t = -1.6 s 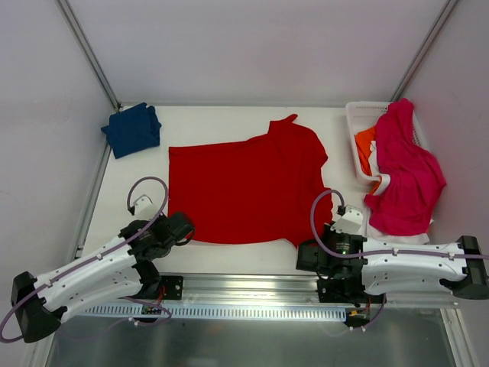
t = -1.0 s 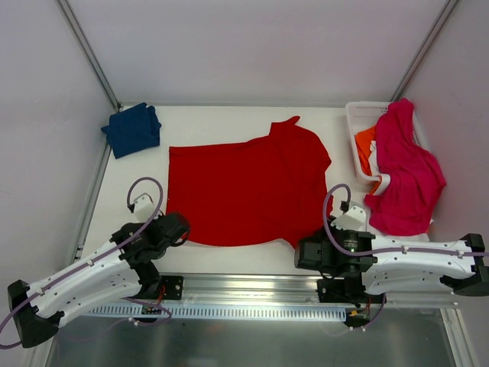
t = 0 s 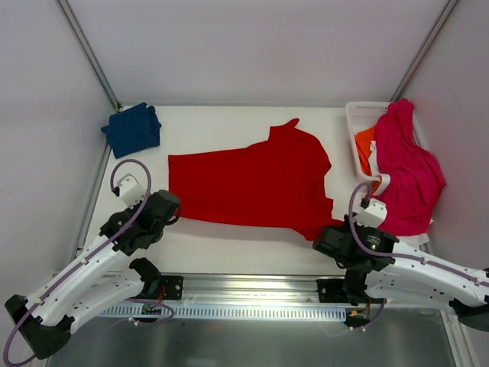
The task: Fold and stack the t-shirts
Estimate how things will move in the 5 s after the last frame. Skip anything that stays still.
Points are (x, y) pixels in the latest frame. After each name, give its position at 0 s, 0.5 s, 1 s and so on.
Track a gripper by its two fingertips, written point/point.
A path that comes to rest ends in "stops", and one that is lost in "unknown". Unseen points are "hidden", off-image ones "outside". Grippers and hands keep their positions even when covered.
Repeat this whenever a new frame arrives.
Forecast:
robot's left gripper: (155, 208)/(156, 208) (162, 196)/(163, 196) (169, 192)/(169, 192) (166, 190)/(166, 189) (156, 199)/(175, 183) (152, 176)/(172, 159) (159, 169)/(176, 153) (169, 166)/(183, 149) (163, 166)/(177, 150) (159, 161)/(172, 146) (162, 159)/(174, 145)
robot's right gripper: (345, 228)/(345, 228) (329, 209)/(329, 209) (319, 181)/(319, 181) (309, 165)/(310, 165) (300, 164)/(323, 166) (308, 156)/(334, 160) (326, 184)/(355, 191) (333, 190)/(363, 198) (330, 192)/(360, 199) (327, 192)/(356, 198) (326, 193)/(354, 198)

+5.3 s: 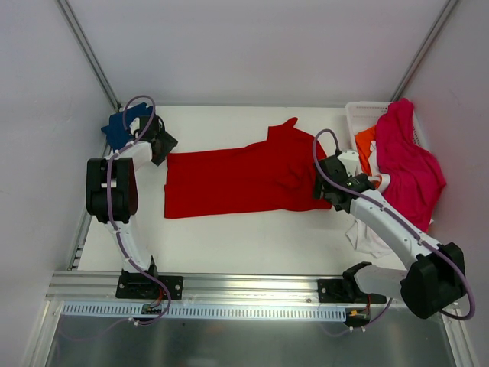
robot's left gripper: (164, 157)/(174, 145) (165, 157)/(174, 146) (168, 156)/(174, 149) (171, 153)/(172, 153) (171, 154)/(171, 153) (171, 153)/(172, 153) (171, 154)/(171, 154) (171, 154)/(171, 154) (171, 154)/(171, 153) (171, 150)/(171, 149) (167, 137)/(168, 136)
robot's right gripper: (325, 193)/(354, 198) (325, 193)/(353, 198) (324, 193)/(353, 198) (324, 195)/(352, 199) (293, 135)/(319, 139) (289, 128)/(310, 134) (284, 115)/(303, 123) (284, 117)/(297, 124) (290, 122)/(290, 122) (292, 121)/(293, 121) (298, 109)/(298, 109)

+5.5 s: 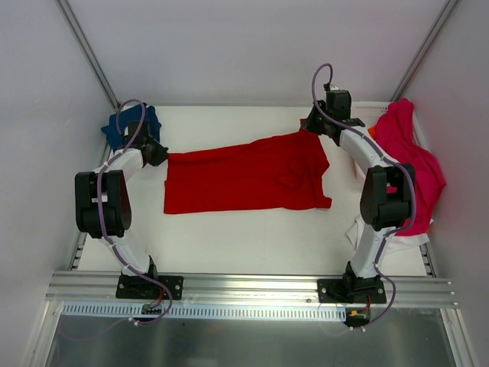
red t-shirt: (251, 176) (249, 182) (248, 185) (248, 187) (250, 189) (251, 190) (251, 190) (251, 190) (251, 187) (248, 182) (250, 182)
robot's left gripper: (167, 155)/(167, 155) (163, 159)/(163, 159) (163, 161)/(164, 161) (165, 167)/(165, 167) (157, 179)/(171, 160) (158, 157)/(172, 139) (275, 160)/(277, 159) (314, 203)/(314, 203) (309, 199)/(309, 199) (296, 171)/(297, 171) (279, 161)/(280, 161)
robot's right gripper: (303, 126)/(304, 126) (308, 150)/(309, 150) (310, 176)/(310, 176) (309, 190)/(310, 190) (301, 193)/(325, 199) (309, 182)/(336, 188) (333, 199)/(333, 199) (345, 206)/(346, 206) (347, 207)/(347, 207) (351, 206)/(351, 206) (357, 206)/(357, 207)

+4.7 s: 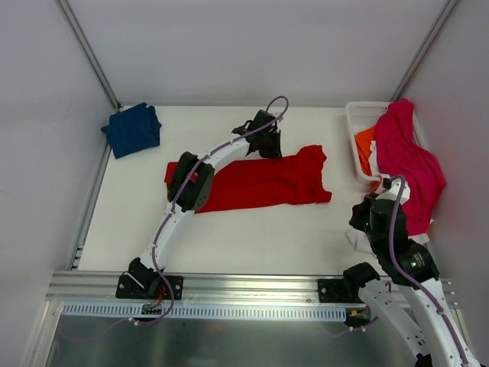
red t-shirt: (248, 182) (251, 183) (248, 180) (247, 179) (247, 179) (247, 179) (246, 179) (239, 172) (231, 163) (225, 156) (226, 156)
robot's left gripper: (282, 159)/(283, 159) (284, 165)/(284, 165) (272, 157)/(272, 157) (223, 132)/(223, 132) (213, 122)/(233, 120) (189, 160)/(210, 157) (189, 168)/(209, 164) (188, 169)/(208, 165) (186, 171)/(206, 166) (181, 174)/(201, 168) (178, 173)/(198, 167)
robot's right gripper: (356, 207)/(356, 207) (356, 207)/(356, 207) (356, 207)/(356, 207) (353, 207)/(357, 209) (300, 167)/(324, 174) (306, 155)/(326, 167) (294, 153)/(310, 167) (294, 164)/(294, 164) (277, 130)/(278, 131) (259, 92)/(266, 105) (284, 102)/(299, 115)

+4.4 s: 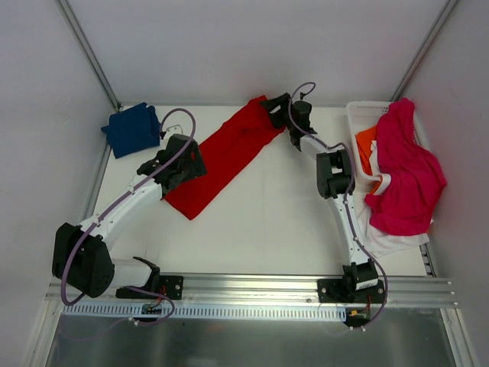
red t-shirt: (225, 156) (226, 156) (226, 156) (226, 156) (226, 156) (226, 157) (227, 160) (240, 176) (256, 187) stops
robot's left gripper: (181, 174)/(201, 168) (181, 174)/(200, 168) (177, 171)/(197, 164) (172, 173)/(192, 165) (170, 175)/(191, 167) (170, 175)/(191, 167) (170, 176)/(191, 168) (172, 179)/(193, 171) (194, 205)/(214, 202) (203, 238)/(221, 238) (211, 253)/(228, 253)
robot's right gripper: (260, 104)/(265, 115) (274, 107)/(286, 120) (241, 159)/(262, 167) (223, 195)/(246, 202) (200, 190)/(221, 198) (196, 189)/(213, 196) (216, 201)/(216, 201) (252, 217)/(252, 217) (289, 225)/(292, 226) (282, 229)/(308, 235) (290, 247)/(315, 251)

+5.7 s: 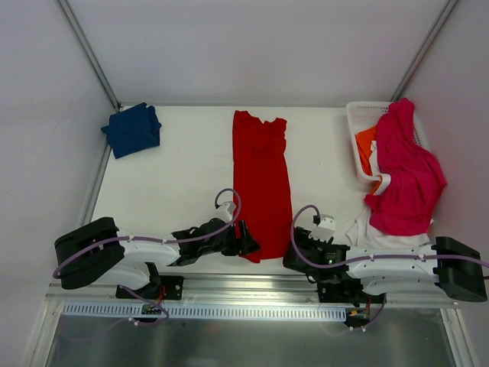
red t-shirt: (261, 187) (262, 188) (261, 189) (261, 190) (261, 192) (261, 186) (261, 178) (261, 172) (261, 168) (261, 165) (261, 164)
robot's left gripper: (244, 247)/(258, 247) (243, 247)/(257, 247) (238, 255)/(244, 255) (235, 260)/(237, 259) (234, 260)/(234, 260) (240, 244)/(241, 244) (244, 228)/(245, 228) (236, 211)/(237, 211) (238, 190)/(239, 190) (241, 178)/(241, 178) (243, 168)/(244, 168)
robot's right gripper: (290, 244)/(308, 248) (293, 251)/(293, 251) (292, 252)/(293, 252) (290, 253)/(291, 253) (283, 254)/(284, 254) (286, 246)/(287, 246) (291, 227)/(292, 227) (286, 211)/(286, 211) (284, 190)/(284, 190) (285, 181)/(285, 181) (284, 166)/(284, 166)

